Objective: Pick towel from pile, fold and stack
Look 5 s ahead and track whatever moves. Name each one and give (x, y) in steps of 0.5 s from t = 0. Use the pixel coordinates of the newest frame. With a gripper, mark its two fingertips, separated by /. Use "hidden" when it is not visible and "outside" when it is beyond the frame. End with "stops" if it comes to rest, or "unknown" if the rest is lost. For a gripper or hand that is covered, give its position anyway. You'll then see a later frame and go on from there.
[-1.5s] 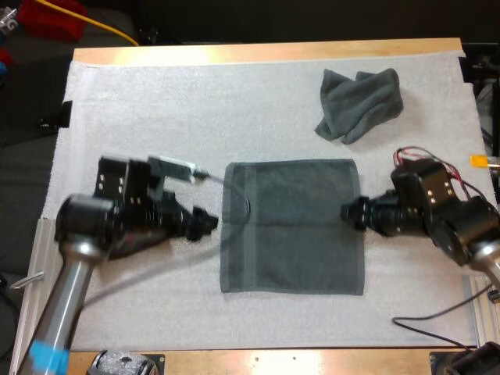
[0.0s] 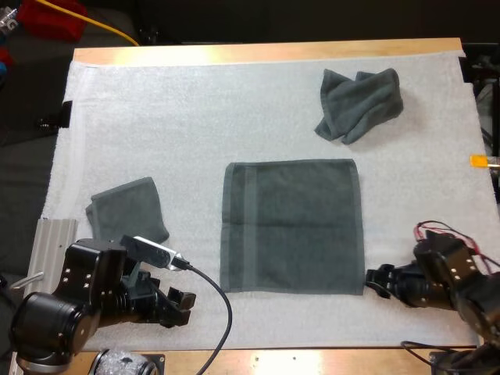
robot's left gripper: (162, 286)/(195, 293) (162, 287)/(195, 294) (162, 287)/(195, 294) (162, 287)/(195, 294) (162, 287)/(195, 294) (193, 285)/(221, 286) (204, 282)/(231, 278) (216, 284)/(241, 276) (226, 288)/(250, 277) (236, 290)/(257, 283) (241, 290)/(242, 290)
robot's right gripper: (368, 280)/(394, 278) (355, 282)/(379, 283) (350, 282)/(374, 284) (348, 284)/(366, 286) (357, 286)/(358, 286) stops

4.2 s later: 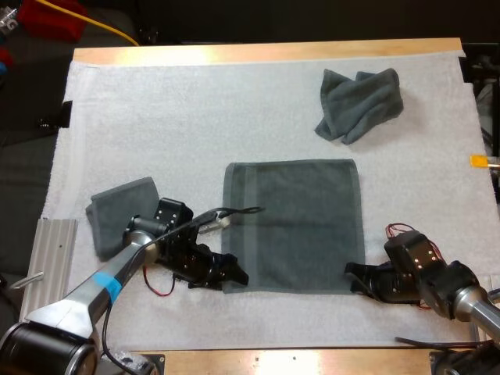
dark grey towel: (293, 227) (293, 227) (293, 227) (292, 239) (291, 254) (290, 239) (291, 226) (291, 223) stops
robot's left gripper: (231, 289)/(254, 279) (237, 289)/(251, 285) (241, 286)/(241, 286) (242, 302)/(243, 302) (240, 323)/(241, 323) (248, 276)/(248, 276) (251, 244)/(251, 244) (256, 217)/(257, 217) (253, 214)/(254, 214) (242, 218)/(260, 205) (238, 201)/(256, 193)
robot's right gripper: (357, 284)/(359, 284) (358, 283)/(359, 283) (355, 276)/(356, 276) (362, 284)/(363, 283) (365, 302)/(366, 302) (350, 260)/(351, 260) (346, 225)/(347, 225) (345, 205)/(346, 206) (346, 201)/(347, 202) (341, 187)/(354, 196) (330, 178)/(353, 183)

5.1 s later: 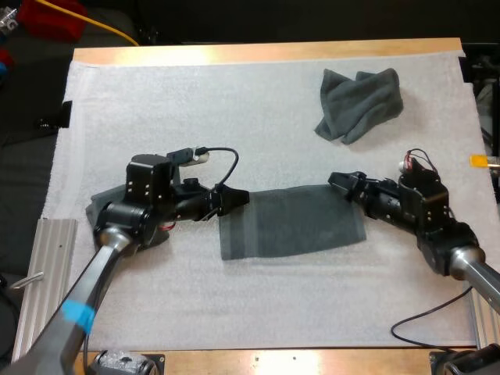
dark grey towel: (291, 221) (291, 221) (291, 221) (291, 221) (291, 221) (291, 221) (297, 223) (324, 226) (351, 229) (333, 229) (322, 230)
robot's left gripper: (234, 200)/(252, 192) (221, 220)/(246, 219) (224, 235)/(251, 238) (225, 235)/(252, 239) (222, 243)/(249, 245) (222, 243)/(249, 245) (225, 245)/(252, 248) (229, 248)/(254, 251) (229, 251)/(255, 254) (230, 252)/(255, 255) (232, 255)/(257, 258)
robot's right gripper: (334, 181)/(358, 185) (349, 204)/(378, 203) (366, 203)/(399, 201) (380, 187)/(409, 189) (364, 206)/(388, 206) (339, 212)/(361, 211) (339, 222)/(344, 223) (377, 229)/(379, 229) (405, 225)/(407, 225) (353, 223)/(355, 222) (320, 227)/(322, 227)

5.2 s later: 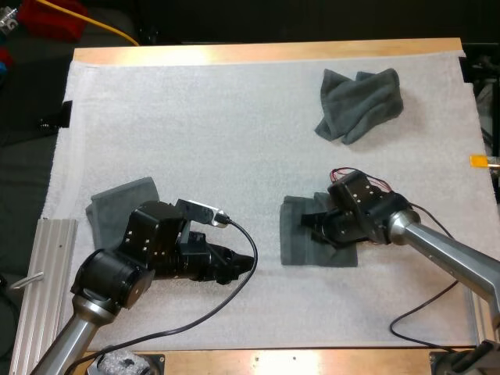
robot's left gripper: (231, 256)/(256, 260) (231, 257)/(256, 260) (231, 257)/(256, 260) (231, 257)/(256, 260) (236, 244)/(260, 250) (251, 237)/(276, 239) (266, 229)/(291, 223) (269, 239)/(294, 230) (278, 231)/(302, 220) (293, 240)/(319, 229) (300, 245)/(323, 235)
robot's right gripper: (318, 230)/(320, 230) (284, 230)/(308, 227) (280, 230)/(302, 227) (284, 226)/(308, 223) (314, 224)/(344, 216) (343, 237)/(376, 226) (352, 242)/(385, 230) (352, 242)/(385, 230) (353, 243)/(386, 231) (355, 248)/(388, 235) (357, 248)/(390, 235)

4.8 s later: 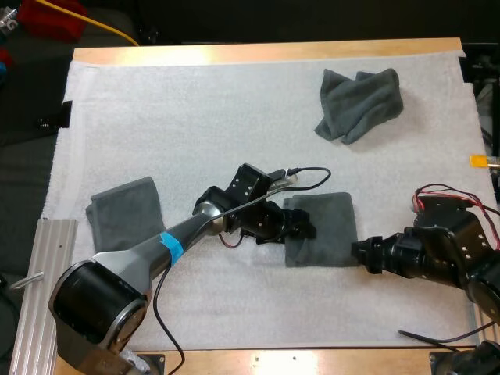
dark grey towel: (320, 230) (322, 230) (313, 214) (262, 195) (189, 198) (145, 187) (135, 203) (127, 217) (125, 220) stops
robot's left gripper: (297, 245)/(324, 233) (311, 241)/(317, 239) (314, 226)/(315, 225) (255, 200)/(256, 199) (180, 201)/(181, 200) (136, 192)/(137, 192) (125, 204)/(127, 204) (109, 218)/(112, 217) (71, 229)/(102, 218) (74, 208)/(109, 194) (105, 191)/(142, 184)

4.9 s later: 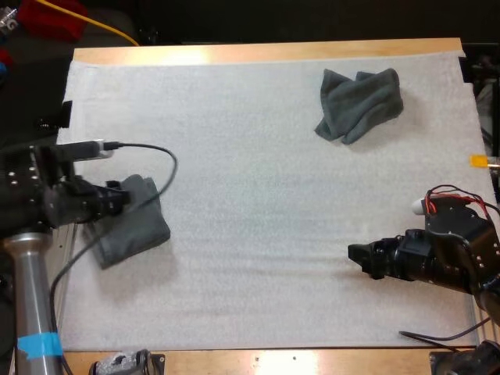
robot's left gripper: (93, 195)/(129, 185) (137, 189)/(175, 189) (133, 195)/(172, 196) (132, 208)/(171, 211) (114, 197)/(157, 202) (86, 225)/(135, 235) (65, 288)/(118, 300) (84, 324)/(132, 339) (91, 314)/(138, 328) (110, 278)/(153, 290) (123, 272)/(163, 283)
robot's right gripper: (352, 251)/(382, 233) (360, 239)/(394, 221) (399, 214)/(437, 204) (449, 204)/(490, 200) (479, 210)/outside (477, 221)/outside (483, 260)/outside (480, 290)/outside (481, 280)/outside (462, 258)/outside (452, 263)/(498, 256)

